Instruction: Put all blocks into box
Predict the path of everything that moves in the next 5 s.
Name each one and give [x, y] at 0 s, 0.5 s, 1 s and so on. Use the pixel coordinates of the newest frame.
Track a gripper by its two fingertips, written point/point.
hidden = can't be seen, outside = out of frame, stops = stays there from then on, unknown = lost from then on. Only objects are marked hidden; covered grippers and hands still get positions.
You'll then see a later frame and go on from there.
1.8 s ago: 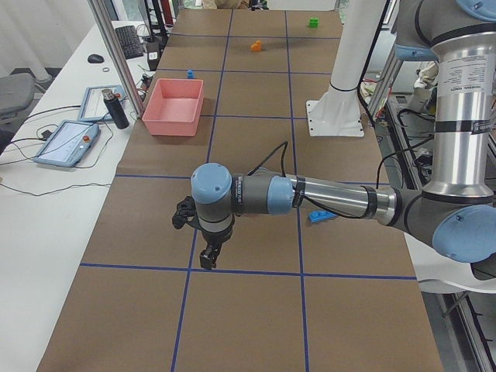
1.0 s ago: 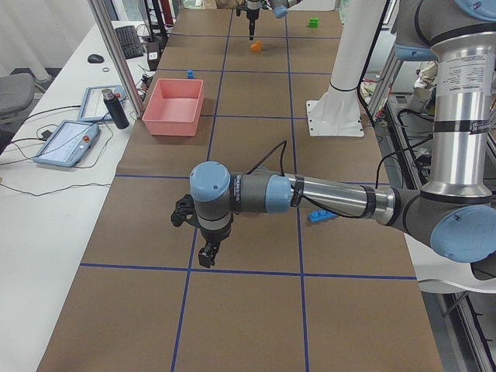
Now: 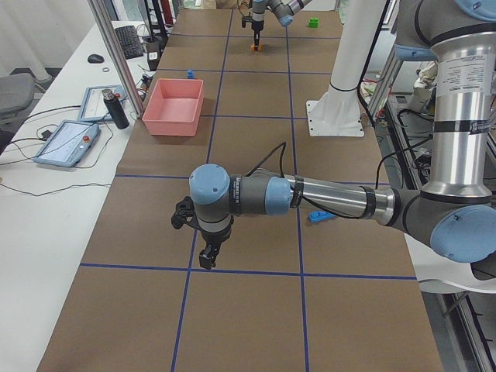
orange block: [256, 46] [237, 47] [219, 47] [200, 55] [182, 71] [179, 91] [179, 104] stops
robot's left gripper: [212, 265]/[226, 238] [212, 265]/[226, 238] [207, 252]/[221, 226] [207, 246]/[218, 220] [207, 247]/[218, 221] [207, 248]/[218, 222] [195, 239]/[210, 215] [196, 221]/[209, 199] [222, 218]/[228, 197] [235, 214]/[241, 195] [238, 213]/[243, 201]
robot's right gripper: [256, 51]/[256, 47] [250, 50]/[249, 47] [223, 50]/[224, 47] [195, 57]/[197, 54] [177, 74]/[179, 71] [178, 92]/[180, 87] [175, 91]/[180, 81] [169, 71]/[175, 62] [183, 44]/[186, 35] [193, 33]/[194, 25] [194, 33]/[196, 25]

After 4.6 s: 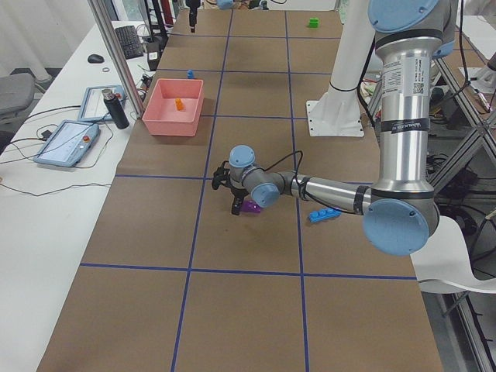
purple block: [250, 207] [248, 210] [233, 189] [210, 150] [187, 112] [178, 109] [176, 115] stops
robot's left gripper: [237, 213]/[243, 195] [238, 212]/[241, 204] [228, 201]/[231, 195] [199, 154]/[202, 148] [176, 110]/[177, 105] [164, 102]/[165, 97] [166, 102]/[168, 91] [169, 101]/[172, 89] [171, 100]/[174, 88] stops
robot's right gripper: [193, 33]/[195, 25] [195, 34]/[196, 26] [198, 40]/[199, 31] [198, 49]/[199, 40] [197, 51]/[197, 42] [194, 53]/[195, 44] [191, 57]/[192, 48] [187, 70]/[189, 61] [190, 78]/[192, 71] [188, 76]/[189, 73] [168, 62]/[170, 59]

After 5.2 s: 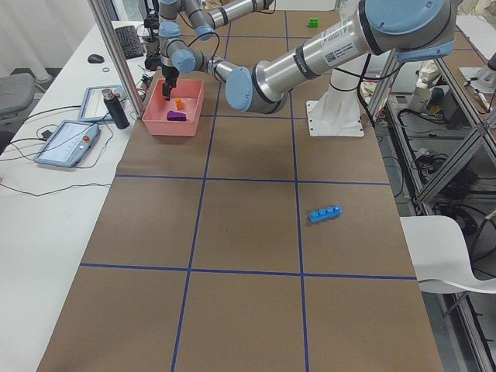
long blue block: [325, 214] [325, 214] [325, 214] [325, 214] [325, 214] [325, 214] [325, 214] [325, 214] [324, 213] [322, 209] [287, 174]
robot's left gripper: [167, 100]/[174, 89] [150, 118]/[160, 104] [151, 136]/[161, 120] [169, 153]/[179, 136] [214, 178]/[219, 158] [271, 194]/[270, 176] [310, 216]/[308, 196] [329, 220]/[325, 202] [333, 219]/[329, 206] [331, 213]/[330, 206] [313, 186]/[312, 179]
robot's right gripper: [164, 61]/[166, 58] [165, 73]/[168, 70] [170, 83]/[175, 77] [163, 69]/[170, 60] [169, 52]/[175, 43] [186, 36]/[190, 28] [201, 26]/[204, 18] [206, 23]/[209, 16] stops

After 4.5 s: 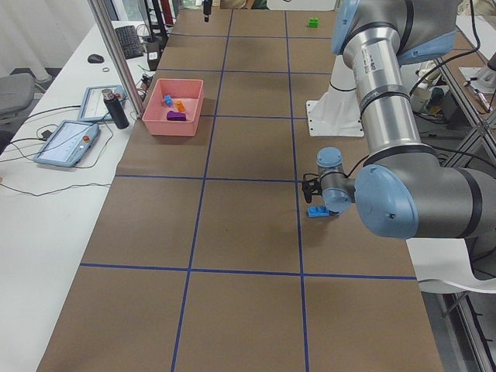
long blue block: [324, 211] [289, 176] [255, 141] [217, 113] [181, 89] hidden hidden hidden hidden hidden hidden
robot's left gripper: [331, 214]/[330, 207] [315, 188]/[314, 181] [266, 148]/[266, 141] [221, 111]/[221, 105] [186, 96]/[187, 91] [171, 110]/[172, 105] [169, 110]/[173, 98] [167, 114]/[175, 102] [160, 141]/[174, 130] [157, 179]/[174, 164] [166, 194]/[183, 179]
robot's right gripper: [207, 22]/[209, 15] [209, 24]/[210, 17] [211, 26]/[213, 18] [213, 27]/[214, 19] [213, 28]/[214, 19] [213, 28]/[214, 20] [213, 30]/[214, 22] [224, 26]/[224, 18] [251, 18]/[250, 10] [277, 14]/[275, 7] [298, 18]/[296, 12]

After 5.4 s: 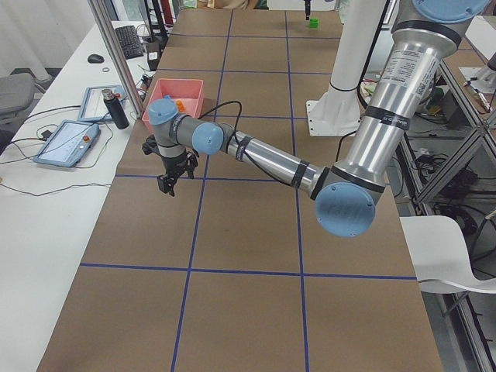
green block: [313, 22] [313, 22] [313, 22] [313, 22] [311, 22] [308, 22] [297, 21] [270, 20] [241, 24] [213, 30] [189, 54]
robot's left gripper: [173, 195]/[191, 179] [174, 194]/[192, 179] [174, 194]/[192, 179] [174, 194]/[192, 178] [174, 194]/[192, 178] [175, 193]/[193, 178] [175, 191]/[193, 176] [175, 188]/[191, 172] [173, 185]/[189, 168] stops
robot's right gripper: [307, 20]/[306, 14] [311, 21]/[310, 14] [314, 22]/[312, 16] [314, 23]/[312, 18] [314, 23]/[312, 20] [312, 23]/[311, 21] [300, 21]/[298, 19] [270, 18]/[269, 16] [239, 16]/[239, 14] [211, 30]/[212, 29] [186, 54]/[189, 52]

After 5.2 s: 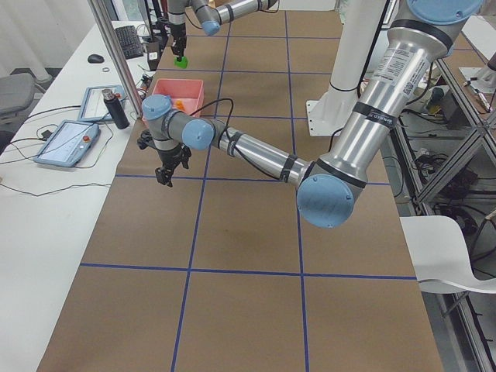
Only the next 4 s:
green block: [181, 62] [182, 77] [183, 93] [184, 101] stops
robot's left gripper: [170, 186]/[186, 169] [169, 188]/[184, 172] [173, 195]/[186, 177] [173, 212]/[185, 193] [178, 251]/[193, 228] [186, 258]/[200, 233] [189, 257]/[204, 232] [200, 258]/[214, 232] [202, 258]/[216, 232]
robot's right gripper: [179, 62]/[182, 59] [176, 80]/[178, 76] [174, 85]/[180, 76] [173, 72]/[179, 64] [182, 49]/[185, 41] [205, 25]/[205, 17] [235, 15]/[234, 7] [248, 12]/[247, 5] [250, 12]/[248, 5]

